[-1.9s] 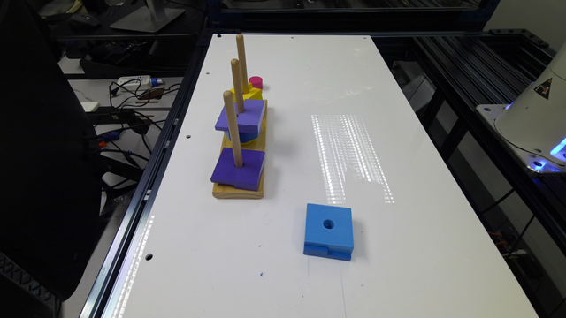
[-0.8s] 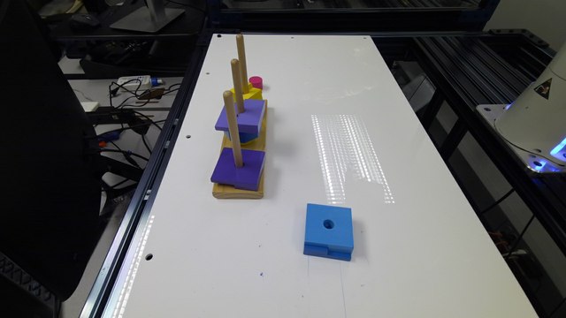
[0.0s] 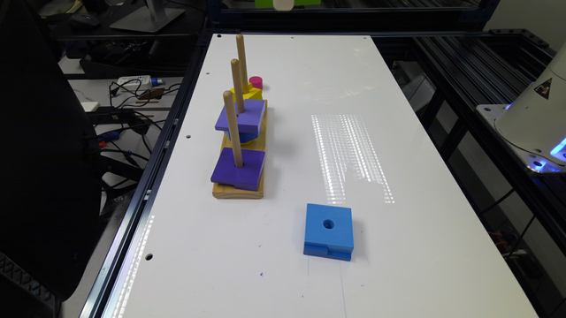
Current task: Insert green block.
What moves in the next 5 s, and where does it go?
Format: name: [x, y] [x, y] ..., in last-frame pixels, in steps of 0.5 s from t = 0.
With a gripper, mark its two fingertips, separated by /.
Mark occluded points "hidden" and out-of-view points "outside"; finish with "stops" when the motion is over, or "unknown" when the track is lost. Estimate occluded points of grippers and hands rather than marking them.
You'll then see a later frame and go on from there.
green square block: [287, 0] [270, 17] [256, 42] [252, 53] [247, 64] stops
white robot gripper: [284, 9]/[288, 0] [266, 42]/[272, 12] [254, 71]/[259, 38] [249, 82]/[254, 49] [243, 94]/[249, 60] stops

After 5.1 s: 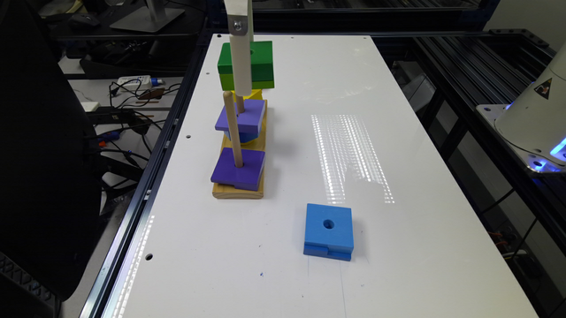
green square block: [247, 64] [247, 64] [246, 64] [245, 64] [244, 64] [238, 64] [225, 67] [218, 69] [217, 72] [218, 79] [218, 83]
white robot gripper: [243, 94]/[249, 60] [243, 94]/[249, 60] [243, 92]/[249, 59] [243, 92]/[249, 58] [242, 91]/[249, 58] [235, 91]/[243, 59] [221, 93]/[230, 62] [213, 94]/[224, 63] [212, 97]/[223, 66] [213, 104]/[224, 73] [213, 109]/[225, 78]

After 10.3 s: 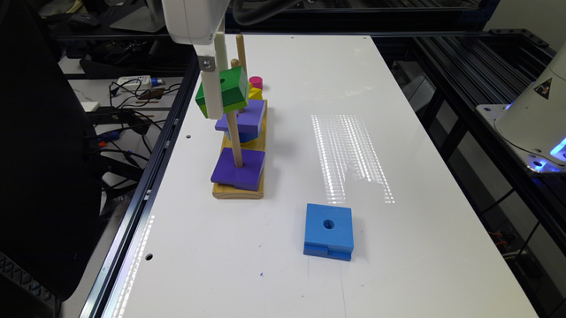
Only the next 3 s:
green square block: [222, 91] [222, 92] [223, 93] [224, 97] [226, 104] [227, 109] [228, 114]
white robot gripper: [216, 117]/[225, 86] [216, 118]/[226, 86] [217, 119]/[227, 88] [219, 123]/[228, 92] [221, 130]/[230, 98] [223, 136]/[231, 103] [224, 140]/[232, 108]

